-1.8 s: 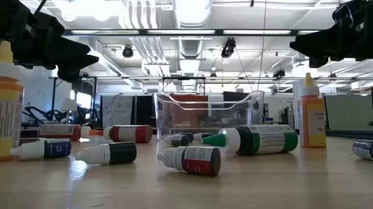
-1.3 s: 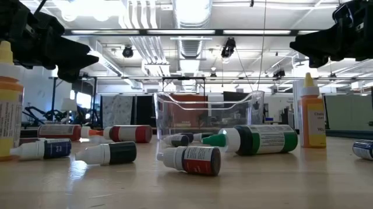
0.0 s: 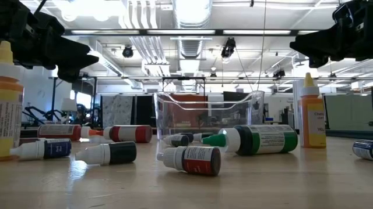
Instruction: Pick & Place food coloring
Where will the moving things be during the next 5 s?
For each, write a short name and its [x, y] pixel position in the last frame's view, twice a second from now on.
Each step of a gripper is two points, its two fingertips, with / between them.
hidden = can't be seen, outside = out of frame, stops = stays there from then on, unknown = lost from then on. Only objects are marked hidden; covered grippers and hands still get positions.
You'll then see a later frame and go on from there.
robot's right gripper: [295, 40]/[290, 45] [295, 39]/[290, 46] [287, 46]/[287, 57] [285, 28]/[283, 38] [269, 52]/[270, 63] [262, 61]/[263, 71] [273, 81]/[279, 87] [299, 77]/[302, 86] [333, 86]/[325, 95] [322, 91]/[307, 99] [314, 95]/[299, 101]

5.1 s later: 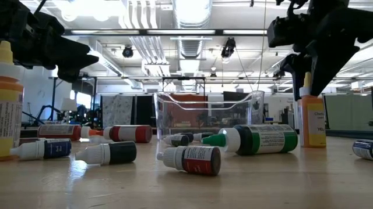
yellow food coloring bottle: [312, 114] [313, 114] [313, 114] [303, 105] [264, 73] [237, 83] [244, 106] [245, 115] stops
robot's right gripper: [313, 97]/[299, 102] [309, 92]/[300, 95] [313, 93]/[302, 97] [312, 94]/[306, 97] [255, 39]/[255, 44] [238, 71]/[241, 72] [242, 94]/[245, 94] [243, 95]/[247, 95] [254, 81]/[258, 83] [259, 64]/[247, 71] [233, 99]/[219, 103]

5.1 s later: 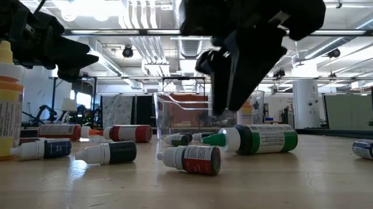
large green food coloring bottle: [254, 140] [254, 140] [254, 140] [254, 134] [198, 95] [165, 95] [172, 106] [171, 106] [171, 107] [174, 111] [174, 111]
robot's right gripper: [231, 111]/[216, 115] [230, 133]/[215, 130] [236, 148]/[219, 143] [234, 151]/[226, 148] [153, 76]/[160, 81] [156, 82]/[165, 87] [153, 89]/[163, 95] [149, 90]/[159, 97] [148, 90]/[158, 97] [150, 93]/[160, 100] [150, 93]/[160, 100]

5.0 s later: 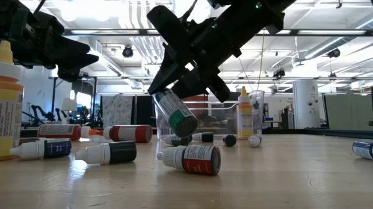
large green food coloring bottle: [174, 111] [164, 118] [140, 132] [125, 137] [121, 137] [116, 137] [138, 138] [144, 139] [143, 138] stops
robot's right gripper: [150, 93]/[160, 100] [150, 93]/[160, 101] [147, 90]/[160, 99] [138, 92]/[151, 102] [119, 123]/[137, 129] [112, 141]/[130, 143] [153, 161]/[162, 159] [167, 127]/[164, 131] [137, 122]/[136, 124] [115, 140]/[114, 135] [117, 142]/[115, 138]

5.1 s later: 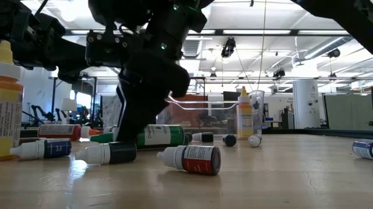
large green food coloring bottle: [141, 138] [133, 132] [133, 134] [133, 137] [131, 133] [126, 121] [108, 93] [134, 83] [137, 90] [131, 101] [125, 111]
robot's right gripper: [120, 146]/[118, 142] [110, 143]/[112, 140] [108, 140]/[111, 137] [102, 141]/[103, 137] [104, 143]/[105, 141] [94, 111]/[100, 112] [90, 94]/[101, 96] [120, 59]/[132, 64] [149, 79]/[161, 82] [127, 89]/[141, 94] [117, 90]/[129, 94]

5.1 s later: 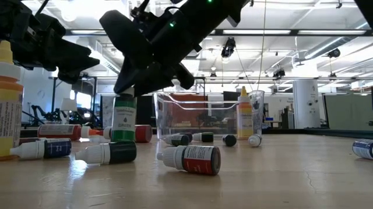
large green food coloring bottle: [124, 113] [123, 114] [123, 114] [126, 104] [139, 55] [184, 85] [212, 106] [214, 114] [215, 117] stops
robot's left gripper: [97, 68]/[92, 62] [97, 68]/[92, 62] [97, 68]/[92, 62] [97, 68]/[92, 62] [97, 68]/[92, 62] [97, 68]/[92, 62] [97, 69]/[92, 63] [97, 69]/[92, 63] [97, 69]/[92, 63] [97, 69]/[92, 63] [101, 60]/[100, 48]
robot's right gripper: [116, 91]/[129, 95] [117, 94]/[134, 100] [117, 90]/[134, 96] [121, 92]/[131, 95] [141, 39]/[147, 42] [211, 77]/[217, 78] [210, 98]/[215, 98] [208, 102]/[217, 102] [201, 89]/[212, 89] [163, 45]/[172, 53] [152, 12]/[160, 31]

